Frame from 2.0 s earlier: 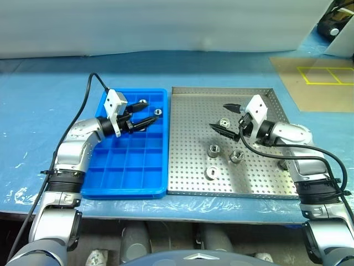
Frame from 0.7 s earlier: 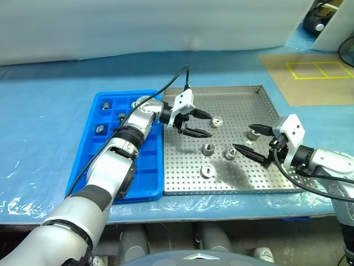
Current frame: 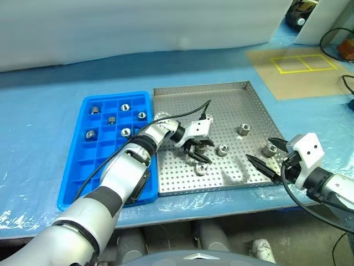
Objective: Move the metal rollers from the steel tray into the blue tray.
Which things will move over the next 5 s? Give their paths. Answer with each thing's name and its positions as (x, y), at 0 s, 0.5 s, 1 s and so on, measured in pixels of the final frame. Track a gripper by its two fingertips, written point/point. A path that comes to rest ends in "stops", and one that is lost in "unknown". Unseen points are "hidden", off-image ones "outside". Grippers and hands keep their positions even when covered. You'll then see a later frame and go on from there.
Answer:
metal roller: (200, 148) (196, 149) (192, 131) (187, 113) (143, 127) (107, 147) (106, 148) (111, 151) hidden (89, 165) (80, 172)
metal roller: (223, 150) (219, 149) (217, 148) (216, 148) (233, 156) hidden (247, 163) (248, 163) (243, 159) (231, 152) (220, 148)
metal roller: (201, 169) (200, 170) (198, 170) (197, 169) (212, 174) (223, 178) (224, 179) (224, 179) (219, 176) (209, 171) (200, 169)
metal roller: (207, 119) (203, 119) (201, 118) (198, 118) hidden hidden hidden hidden (228, 125) (216, 121) (204, 118)
metal roller: (244, 130) (239, 127) (237, 126) (235, 125) hidden (276, 145) (277, 146) (278, 146) hidden (249, 131) (240, 127)
metal roller: (269, 150) (265, 147) (263, 146) (260, 144) hidden (301, 174) (302, 174) (303, 174) (292, 169) (278, 156) (265, 147)
blue compartment tray: (112, 146) (107, 150) (105, 152) (103, 154) (122, 146) (135, 140) (138, 139) (139, 139) (132, 140) (119, 144) (108, 149)
left gripper: (215, 145)/(213, 163) (206, 143)/(206, 160) (203, 126)/(202, 141) (200, 109)/(199, 122) (154, 121)/(158, 133) (117, 139)/(123, 151) (110, 136)/(118, 149) (121, 119)/(132, 138) (175, 106)/(181, 127) (206, 132)/(205, 155) (219, 140)/(218, 163)
right gripper: (268, 139)/(246, 155) (270, 141)/(248, 156) (261, 134)/(240, 150) (252, 127)/(233, 144) (204, 118)/(194, 140) (166, 117)/(164, 142) (165, 119)/(163, 144) (172, 115)/(170, 139) (213, 117)/(202, 138) (253, 130)/(234, 149) (244, 144)/(227, 167)

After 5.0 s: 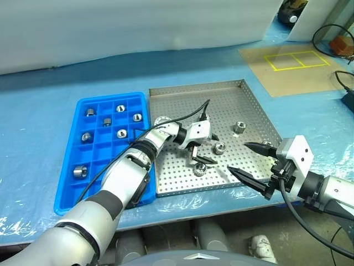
metal roller: (80, 172) (77, 176) (71, 182) (71, 183) (70, 183) hidden (110, 153) (109, 153) (107, 153) hidden hidden
metal roller: (220, 148) (217, 147) (213, 149) (211, 145) (191, 137) (150, 133) (123, 131) (127, 134) (128, 137) (126, 139) (119, 142)
metal roller: (200, 169) (198, 169) (195, 168) (194, 167) (197, 167) (210, 172) (225, 178) (224, 178) (222, 176) (217, 175) (212, 173)
metal roller: (204, 118) (200, 117) (195, 117) (194, 117) (199, 117) (210, 120) hidden hidden hidden (228, 126) (221, 123)
metal roller: (240, 127) (236, 126) (230, 124) (230, 123) (229, 123) hidden hidden hidden hidden hidden hidden
metal roller: (265, 147) (262, 145) (257, 141) (256, 140) (255, 140) hidden hidden hidden hidden hidden hidden
blue compartment tray: (108, 149) (105, 152) (98, 157) (98, 157) (103, 154) (118, 147) (138, 140) (136, 140) (134, 140) (130, 141) (123, 143)
left gripper: (219, 140)/(218, 163) (222, 142)/(224, 162) (221, 145)/(223, 162) (219, 142)/(221, 156) (199, 134)/(202, 145) (158, 128)/(162, 139) (129, 124)/(136, 135) (137, 124)/(143, 134) (158, 108)/(166, 124) (183, 108)/(189, 126) (202, 136)/(201, 156)
right gripper: (244, 144)/(227, 167) (249, 148)/(231, 170) (249, 146)/(231, 167) (245, 142)/(227, 164) (228, 133)/(214, 156) (198, 122)/(191, 146) (179, 123)/(176, 147) (182, 123)/(181, 148) (193, 120)/(189, 145) (210, 123)/(203, 146) (225, 133)/(214, 155)

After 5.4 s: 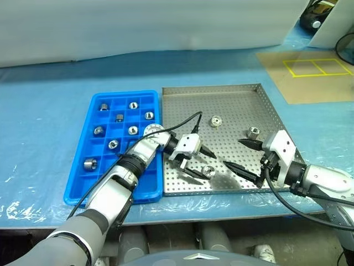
metal roller: (90, 164) (91, 164) (92, 165) (91, 166) (88, 168) hidden hidden (94, 147) stops
metal roller: (113, 145) (114, 145) (114, 146) (114, 147) hidden hidden (117, 136) stops
metal roller: (208, 172) (208, 171) (208, 170) (210, 166) (197, 147) (164, 149) (144, 138) (115, 139) (99, 143) (97, 160) (98, 168)
left gripper: (217, 158)/(211, 179) (219, 163)/(211, 184) (218, 166)/(213, 181) (219, 161)/(215, 175) (205, 142)/(205, 155) (169, 143)/(170, 156) (148, 131)/(152, 144) (119, 132)/(123, 144) (104, 136)/(107, 148) (102, 152)/(104, 165) (98, 155)/(101, 175)
right gripper: (238, 141)/(223, 162) (239, 142)/(224, 162) (240, 141)/(224, 161) (239, 139)/(223, 159) (231, 132)/(217, 153) (198, 127)/(193, 153) (180, 127)/(180, 153) (175, 127)/(176, 153) stops

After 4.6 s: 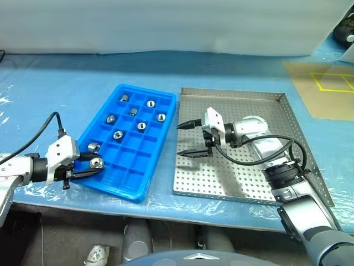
metal roller: (93, 147) (93, 147) (93, 147) hidden hidden hidden hidden (106, 157) hidden hidden hidden
metal roller: (118, 135) (117, 135) (117, 135) (118, 135) (120, 136) (126, 137) hidden (127, 140) hidden hidden hidden
metal roller: (96, 163) (98, 170) (101, 168) (102, 168) (103, 171) (115, 172) (123, 171) (118, 175) hidden hidden hidden
metal roller: hidden hidden hidden (232, 126) (233, 126) (233, 126) hidden (227, 125) (219, 123) stops
metal roller: hidden hidden hidden hidden hidden hidden hidden (290, 166) (280, 160) hidden hidden
blue compartment tray: (122, 141) (122, 141) (121, 141) (122, 141) (124, 141) (131, 141) (136, 139) (129, 142) (122, 143) stops
left gripper: (102, 156)/(104, 170) (97, 154)/(101, 177) (109, 151)/(113, 173) (128, 149)/(131, 171) (149, 154)/(148, 177) (163, 151)/(161, 173) (168, 140)/(169, 161) (187, 114)/(188, 135) (207, 112)/(208, 133) (199, 115)/(200, 135) (190, 117)/(191, 137)
right gripper: (176, 128)/(176, 154) (176, 127)/(176, 154) (176, 127)/(176, 153) (179, 127)/(179, 153) (183, 128)/(181, 154) (185, 128)/(183, 154) (201, 120)/(196, 144) (225, 114)/(215, 135) (233, 114)/(219, 131) (227, 115)/(215, 129) (222, 117)/(211, 127)

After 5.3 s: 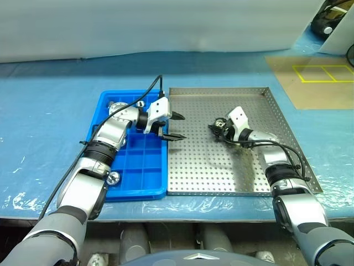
metal roller: hidden (96, 162) (106, 156) (110, 152) (110, 151) (104, 155) (95, 161) hidden hidden (95, 162) (101, 158)
metal roller: (121, 141) (117, 143) (128, 140) (133, 137) (132, 136) (132, 136) hidden hidden hidden (117, 144) (123, 141)
metal roller: (113, 178) (111, 180) (118, 176) (123, 172) (122, 171) (122, 171) hidden hidden (111, 180) (110, 181) (115, 177)
metal roller: (220, 123) (205, 120) (159, 123) (169, 131) (165, 138) (158, 142) (151, 143) (150, 143) (151, 144) (152, 144) (159, 144)
metal roller: hidden hidden (270, 144) (277, 147) hidden hidden (257, 135) (257, 133) (256, 133) (223, 127) (178, 136)
metal roller: hidden (284, 161) (296, 171) (301, 175) hidden hidden (280, 160) (278, 158) (277, 158) hidden (291, 170)
blue compartment tray: (124, 143) (122, 145) (132, 141) (136, 139) (136, 139) (130, 141) (121, 144) (120, 144) (120, 144) (120, 145) (127, 142)
left gripper: (185, 119)/(186, 138) (170, 117)/(172, 137) (136, 112)/(142, 134) (128, 116)/(138, 136) (151, 110)/(158, 131) (183, 109)/(188, 131) (210, 114)/(210, 136) (205, 117)/(206, 138) (201, 115)/(202, 136) (174, 113)/(176, 134) (144, 120)/(148, 143)
right gripper: (218, 118)/(208, 126) (200, 114)/(193, 122) (150, 117)/(148, 130) (161, 126)/(159, 139) (189, 106)/(181, 123) (230, 105)/(216, 121) (266, 122)/(247, 134) (261, 126)/(244, 135) (255, 127)/(244, 134) (219, 120)/(212, 129) (169, 129)/(168, 143)

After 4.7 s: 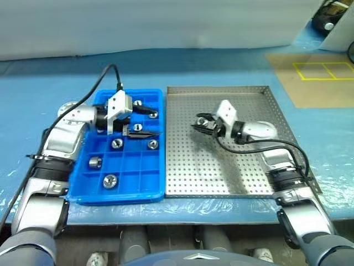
metal roller: (95, 162) (105, 155) (107, 153) (108, 152) (109, 152) (110, 152) hidden (94, 162) (95, 162) (95, 162) hidden
metal roller: (117, 144) (128, 139) (129, 137) (131, 136) (131, 136) hidden hidden hidden hidden hidden (114, 144)
metal roller: (110, 181) (118, 175) (120, 173) (121, 172) (121, 171) (119, 173) (110, 178) hidden hidden hidden (106, 182)
metal roller: (153, 145) (163, 144) hidden hidden (165, 141) (163, 141) (152, 143) (150, 144) (151, 144) (150, 144) (148, 145)
metal roller: (201, 122) (163, 145) (141, 152) (144, 153) (145, 153) (142, 155) (133, 158) hidden (133, 159) (131, 160) (129, 161)
metal roller: hidden (291, 170) (291, 169) (292, 169) (293, 169) (287, 167) (273, 156) (272, 154) (272, 156) (259, 150) (239, 139)
blue compartment tray: (121, 145) (131, 140) (133, 140) (134, 139) (135, 139) (132, 140) (121, 144) (119, 144) (120, 144) (119, 145) (116, 146)
left gripper: (158, 112)/(160, 134) (135, 126)/(139, 149) (128, 129)/(133, 152) (134, 125)/(140, 148) (142, 120)/(147, 143) (173, 120)/(175, 143) (200, 124)/(199, 147) (215, 128)/(212, 151) (209, 127)/(208, 149) (201, 124)/(201, 146) (189, 117)/(189, 139)
right gripper: (196, 115)/(191, 125) (152, 139)/(153, 154) (129, 147)/(134, 162) (146, 134)/(148, 150) (163, 115)/(163, 136) (229, 108)/(220, 126) (279, 136)/(263, 151) (285, 147)/(265, 157) (276, 151)/(261, 161) (262, 145)/(251, 154) (241, 134)/(232, 143)

